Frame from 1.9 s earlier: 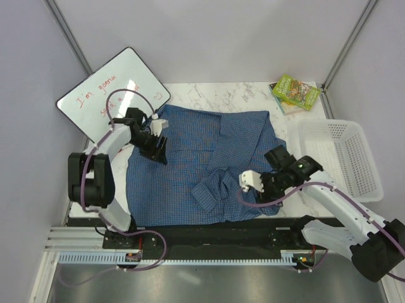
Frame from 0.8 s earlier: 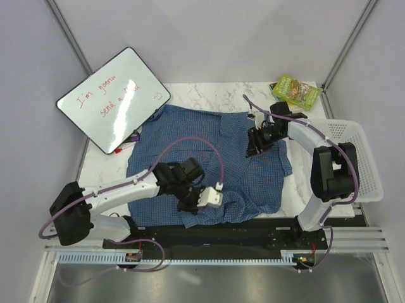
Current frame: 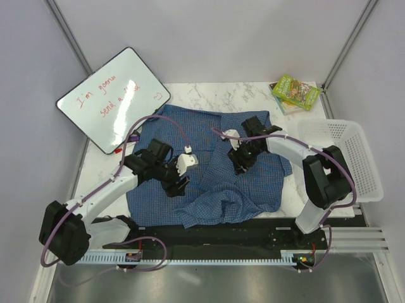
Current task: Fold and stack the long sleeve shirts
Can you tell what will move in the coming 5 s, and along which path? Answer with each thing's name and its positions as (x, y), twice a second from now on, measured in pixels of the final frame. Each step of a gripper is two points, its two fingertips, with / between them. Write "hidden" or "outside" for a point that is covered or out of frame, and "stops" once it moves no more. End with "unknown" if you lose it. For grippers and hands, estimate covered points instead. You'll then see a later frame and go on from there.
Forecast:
blue checked long sleeve shirt: (206, 167) (206, 167) (206, 167) (206, 167) (206, 167) (206, 167) (211, 169) (215, 170) stops
robot's left gripper: (180, 181)/(185, 194) (183, 173)/(189, 184) (180, 165)/(188, 176) (174, 160)/(183, 168) (165, 108)/(174, 118) (169, 142)/(173, 151) (178, 170)/(179, 179) (178, 143)/(182, 154) (219, 160)/(216, 174) (227, 167)/(220, 180) (228, 170)/(226, 174)
robot's right gripper: (236, 174)/(240, 167) (242, 166)/(250, 164) (236, 162)/(241, 164) (239, 157)/(239, 157) (238, 139)/(238, 139) (248, 151)/(248, 151) (258, 159)/(258, 159) (253, 146)/(253, 146) (252, 150)/(252, 150) stops

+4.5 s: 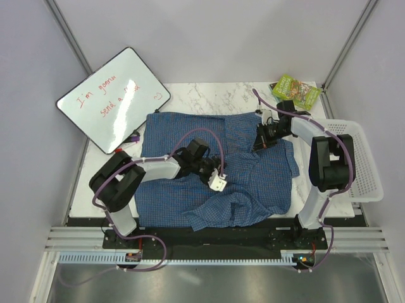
blue checked long sleeve shirt: (215, 170) (215, 170) (215, 170) (215, 170) (215, 170) (215, 170) (214, 170) (214, 169) (213, 170) (214, 176) (214, 180)
robot's left gripper: (227, 166)/(221, 180) (227, 171)/(226, 173) (241, 133)/(241, 133) (225, 113)/(229, 122) (167, 103)/(171, 112) (164, 110)/(167, 118) (163, 117)/(163, 117) (160, 109)/(160, 109) (157, 118)/(157, 118) (154, 132)/(154, 132) (154, 149)/(154, 149)
robot's right gripper: (252, 151)/(252, 151) (252, 152)/(252, 152) (252, 154)/(252, 154) (249, 152)/(249, 152) (246, 131)/(246, 131) (247, 116)/(247, 116) (248, 110)/(248, 110) (250, 105)/(250, 105) (255, 105)/(255, 105) (258, 126)/(258, 126) (259, 141)/(259, 141)

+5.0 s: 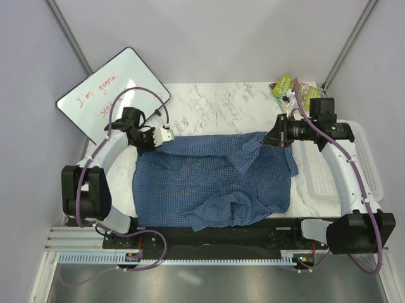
robot's left gripper: (154, 150)/(154, 150) (156, 156)/(156, 156) (157, 162)/(157, 162) (157, 164)/(157, 165) (157, 138)/(160, 146) (154, 137)/(159, 145) (159, 140)/(164, 146) (167, 126)/(174, 133) (200, 148)/(205, 159) (192, 142)/(201, 158) (183, 126)/(196, 144)
robot's right gripper: (259, 142)/(259, 142) (259, 150)/(259, 150) (260, 148)/(260, 148) (261, 155)/(261, 155) (268, 158)/(276, 152) (262, 141)/(266, 138) (262, 146)/(266, 143) (259, 131)/(264, 128) (264, 172)/(269, 168) (262, 173)/(267, 170) (261, 166)/(261, 166)

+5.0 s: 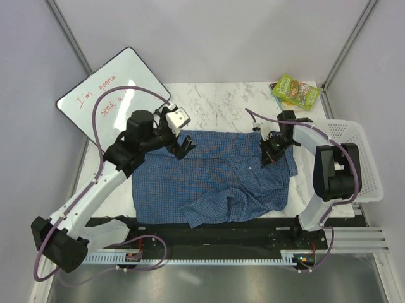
robot's left gripper: (183, 126)/(196, 144) (212, 148)/(217, 168) (234, 152)/(237, 173) (245, 166)/(245, 166) (239, 165)/(239, 165) (225, 149)/(225, 149) (222, 182)/(222, 182) (225, 149)/(225, 149) (187, 133)/(187, 133) (172, 144)/(176, 145) (163, 138)/(171, 141)
robot's right gripper: (261, 166)/(261, 166) (257, 157)/(257, 157) (254, 163)/(254, 163) (254, 164)/(254, 161) (264, 135)/(267, 129) (263, 134)/(267, 130) (260, 140)/(261, 139) (254, 147)/(256, 145) (259, 138)/(264, 133) (258, 141)/(262, 137) (253, 144)/(255, 142)

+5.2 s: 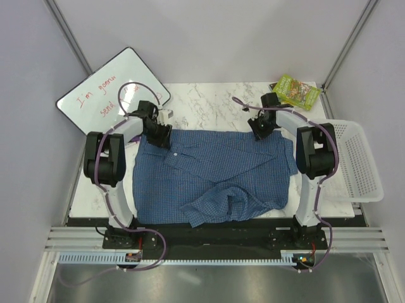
blue checked long sleeve shirt: (213, 176) (215, 167) (216, 162) (216, 162) (216, 162) (216, 163) (216, 165) (216, 165) (216, 165) (215, 166) (217, 159)
robot's left gripper: (162, 146)/(170, 148) (168, 132)/(175, 134) (165, 138)/(174, 145) (180, 179)/(186, 189) (188, 188)/(193, 197) (205, 181)/(205, 181) (213, 211)/(209, 222) (158, 201)/(158, 209) (151, 203)/(151, 208) (149, 205)/(149, 205) (149, 173)/(149, 173)
robot's right gripper: (257, 140)/(259, 139) (257, 132)/(262, 129) (238, 151)/(242, 141) (250, 186)/(253, 179) (250, 183)/(253, 180) (252, 177)/(252, 177) (260, 159)/(260, 159) (266, 173)/(266, 173) (267, 176)/(267, 176) (269, 175)/(269, 175) (269, 152)/(269, 152)

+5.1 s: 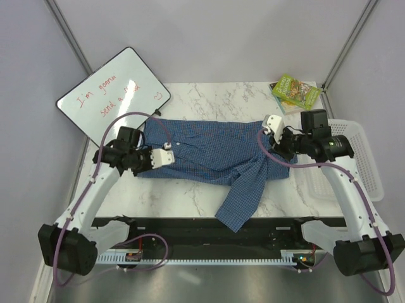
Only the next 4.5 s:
blue checked long sleeve shirt: (218, 158) (219, 152) stops
robot's left gripper: (149, 166)/(149, 166) (151, 144)/(151, 144) (151, 141)/(151, 141) (152, 140)/(152, 140) (150, 135)/(152, 139) (153, 137)/(156, 144) (155, 142)/(155, 142) (156, 136)/(156, 136) stops
robot's right gripper: (268, 150)/(268, 150) (264, 126)/(264, 126) (260, 123)/(260, 123) (262, 123)/(262, 123) (265, 123)/(265, 123) (265, 125)/(265, 125) (265, 125)/(265, 125) (266, 124)/(266, 124) stops

